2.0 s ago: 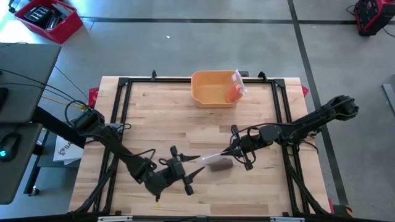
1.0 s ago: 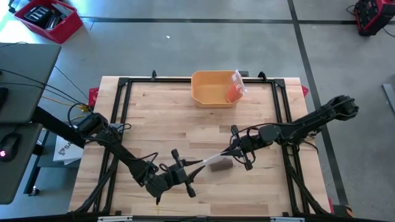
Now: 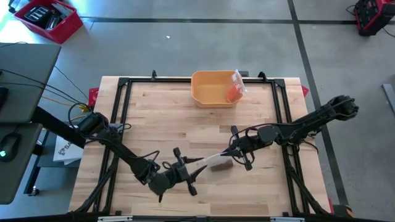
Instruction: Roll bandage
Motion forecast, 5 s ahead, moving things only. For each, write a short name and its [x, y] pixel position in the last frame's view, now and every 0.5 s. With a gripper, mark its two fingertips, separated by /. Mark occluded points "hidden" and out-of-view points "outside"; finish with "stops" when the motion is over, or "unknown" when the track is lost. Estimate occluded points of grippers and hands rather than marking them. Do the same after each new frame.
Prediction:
robot's left gripper: [204, 158]/[207, 165] [204, 159]/[206, 163] [199, 159]/[200, 159] [203, 156]/[205, 163] [204, 159]/[204, 160] [205, 161]/[205, 161] [211, 162]/[211, 162] [211, 163]/[211, 163] [209, 167]/[209, 167] stops
robot's right gripper: [220, 155]/[220, 155] [220, 154]/[220, 154] [220, 155]/[220, 155] [220, 154]/[220, 154] [220, 155]/[220, 155] [220, 152]/[220, 150] [211, 167]/[209, 160] [209, 164]/[209, 164] [212, 163]/[211, 162] [219, 158]/[219, 157] [227, 153]/[226, 148]

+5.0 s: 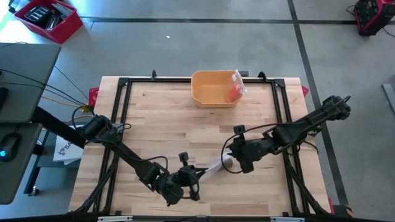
clear plastic zip bag: [214, 166] [213, 167] [213, 166] [213, 167] [214, 169] [212, 168] [213, 168] [213, 162] [213, 154] [215, 152] [215, 151]
robot's left gripper: [209, 169]/[209, 169] [208, 170]/[208, 170] [208, 170]/[208, 170] [208, 170]/[208, 170] [208, 170]/[208, 170] [208, 170]/[208, 170] [208, 170]/[208, 170] [209, 172]/[209, 172] [195, 148]/[197, 152] [204, 146]/[206, 150] [214, 145]/[215, 151]
robot's right gripper: [227, 153]/[226, 148] [223, 163]/[220, 156] [217, 159]/[215, 153] [218, 164]/[216, 158] [214, 158]/[213, 152] [219, 168]/[216, 162] [217, 164]/[214, 158] [214, 158]/[213, 155] [219, 127]/[219, 127] [215, 140]/[215, 140] [215, 144]/[215, 144]

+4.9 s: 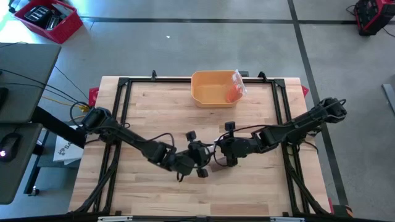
robot's left gripper: [214, 145]/[215, 151] [208, 143]/[209, 148] [205, 145]/[206, 149] [204, 151]/[204, 152] [204, 134]/[206, 139] [214, 138]/[216, 143] [214, 139]/[216, 144] [211, 138]/[211, 141] [207, 146]/[207, 146] [205, 149]/[205, 149] [205, 149]/[205, 149]
robot's right gripper: [215, 143]/[215, 143] [215, 146]/[215, 146] [217, 148]/[217, 148] [218, 149]/[218, 149] [218, 137]/[218, 137] [218, 138]/[218, 138] [218, 141]/[218, 141] [218, 144]/[218, 144] [220, 144]/[219, 141] [224, 154]/[222, 149] [220, 150]/[219, 147]

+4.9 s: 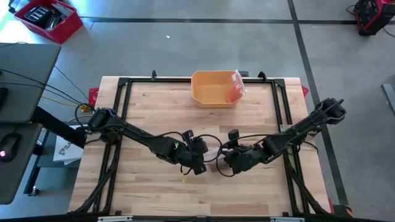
clear plastic zip bag: [215, 155] [215, 155] [216, 154] [219, 155] [215, 157] [213, 157] [210, 153] [207, 152] [205, 149] [203, 146] [202, 145]
robot's left gripper: [205, 149]/[205, 149] [205, 149]/[205, 149] [205, 149]/[205, 149] [205, 149]/[205, 149] [207, 145]/[207, 145] [211, 146]/[211, 146] [208, 140]/[208, 140] [203, 147]/[203, 147] [197, 138]/[197, 138] [196, 151]/[196, 151] [196, 152]/[196, 152]
robot's right gripper: [221, 151]/[220, 148] [219, 149]/[219, 148] [223, 146]/[223, 145] [229, 142]/[229, 138] [216, 160]/[214, 154] [214, 151]/[212, 145] [213, 155]/[212, 150] [214, 160]/[210, 152] [229, 161]/[227, 153] [232, 173]/[229, 165] [228, 169]/[225, 158]

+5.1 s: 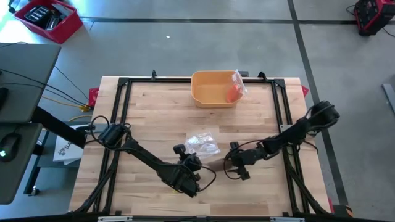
brown bandage roll: [220, 165] [220, 171] [216, 156] [216, 158] [217, 161] [217, 158] [217, 153] [215, 147] [211, 144] [207, 147] [208, 158]
clear plastic zip bag: [202, 145] [204, 146] [204, 149] [206, 148] [207, 148] [207, 147] [206, 146] [204, 142] [204, 144] [204, 144] [209, 154]
robot's left gripper: [196, 152]/[196, 152] [198, 154]/[198, 154] [204, 156]/[204, 156] [206, 154]/[206, 154] [206, 154]/[206, 154] [208, 154]/[208, 154] [210, 154]/[210, 154] [213, 155]/[213, 155] [215, 155]/[215, 155] [213, 159]/[213, 159] [211, 157]/[211, 157]
robot's right gripper: [227, 171]/[224, 160] [225, 173]/[224, 172] [221, 159]/[221, 157] [223, 163]/[223, 162] [224, 169]/[224, 167] [223, 157]/[223, 155] [222, 155]/[222, 153] [220, 150]/[221, 149] [213, 146]/[214, 143] [214, 152]/[216, 145] [221, 155]/[221, 146]

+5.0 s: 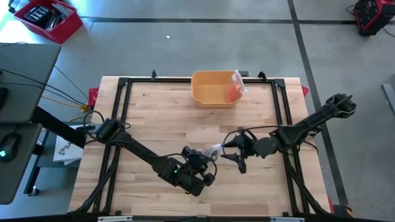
brown bandage roll: [208, 158] [212, 169] [216, 171] [220, 167] [224, 168] [226, 172] [228, 181] [230, 181] [229, 179] [229, 175] [229, 173]
clear plastic zip bag: [209, 154] [215, 166] [216, 169] [216, 164] [220, 163] [224, 168] [228, 175] [229, 177] [228, 175] [226, 171] [225, 169]
robot's left gripper: [211, 157]/[211, 157] [212, 169]/[212, 169] [213, 173]/[213, 173] [203, 157]/[205, 160] [220, 155]/[222, 164] [228, 153]/[230, 162] [234, 161]/[234, 169] [235, 167]/[234, 174] [230, 169]/[230, 170] [224, 168]/[224, 168] [215, 172]/[215, 172]
robot's right gripper: [221, 155]/[221, 146] [238, 165]/[236, 155] [230, 175]/[228, 168] [231, 163]/[231, 163] [231, 159]/[231, 159] [233, 164]/[233, 164] [233, 167]/[233, 167] [234, 167]/[234, 167] [237, 167]/[237, 167] [229, 162]/[229, 155] [224, 157]/[225, 151]

